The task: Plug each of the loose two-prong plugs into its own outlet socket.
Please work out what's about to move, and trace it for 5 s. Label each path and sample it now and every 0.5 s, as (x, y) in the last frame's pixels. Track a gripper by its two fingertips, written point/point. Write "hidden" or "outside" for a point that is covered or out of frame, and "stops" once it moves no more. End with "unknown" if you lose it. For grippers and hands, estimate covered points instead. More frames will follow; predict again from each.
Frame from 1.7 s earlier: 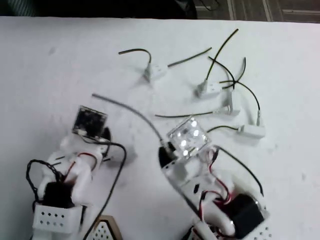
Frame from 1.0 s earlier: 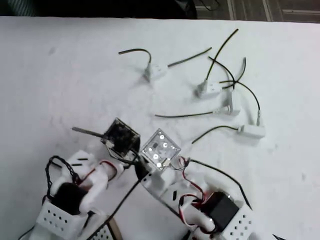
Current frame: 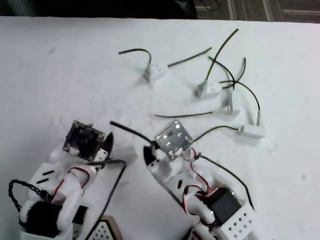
white two-prong plug with dark cord: (157, 146) (173, 143) (182, 140) (195, 135) (202, 135) (202, 135) (202, 135) (188, 135) (172, 135) (154, 134) (147, 137)
white outlet socket with dark cord: (124, 155) (124, 155) (126, 158) (128, 168) (131, 166) (133, 161) (136, 156) (138, 154) stops
left gripper: (112, 132)/(93, 124) (113, 138)/(95, 129) (117, 146)/(102, 136) (125, 162)/(114, 150) (127, 167)/(119, 157) (134, 163)/(126, 152) (141, 158)/(132, 148) (128, 154)/(118, 146) (112, 151)/(99, 144) (98, 149)/(82, 145) (95, 150)/(79, 146)
right gripper: (145, 145)/(154, 141) (163, 140)/(172, 137) (173, 137)/(183, 134) (186, 133)/(196, 131) (194, 131)/(203, 130) (194, 131)/(203, 130) (194, 132)/(203, 130) (180, 132)/(189, 130) (162, 133)/(171, 130) (144, 131)/(152, 128) (140, 135)/(147, 133)

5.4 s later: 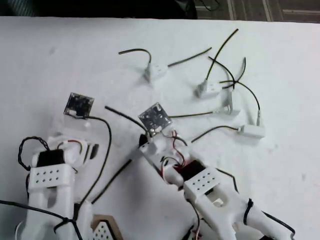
white two-prong plug with dark cord: (149, 136) (151, 134) (149, 143) (147, 150) (144, 147) (145, 145) (166, 124) (169, 103) (164, 88) stops
white outlet socket with dark cord: (139, 153) (139, 153) (138, 155) (138, 158) (137, 158) (137, 157) (158, 135) (160, 109) (156, 94) (157, 97) (157, 97)
right gripper: (142, 134)/(149, 132) (143, 133)/(151, 130) (142, 142)/(150, 139) (141, 149)/(148, 145) (139, 146)/(146, 143) (139, 146)/(147, 142) (161, 126)/(170, 123) (163, 103)/(172, 100) (158, 89)/(167, 85) (158, 94)/(175, 86) (165, 122)/(181, 116)

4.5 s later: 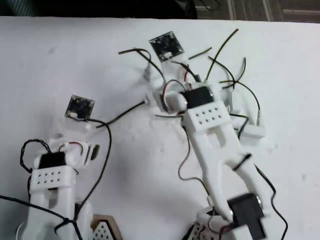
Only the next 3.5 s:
left gripper: (95, 151)/(81, 148) (91, 149)/(82, 147) (92, 147)/(86, 144) (97, 146)/(92, 143) (100, 149)/(95, 147) (100, 154)/(95, 152) stops
right gripper: (158, 94)/(175, 86) (165, 122)/(181, 116) (171, 142)/(184, 139) (174, 150)/(183, 148) (174, 151)/(184, 151) (176, 162)/(185, 161) stops

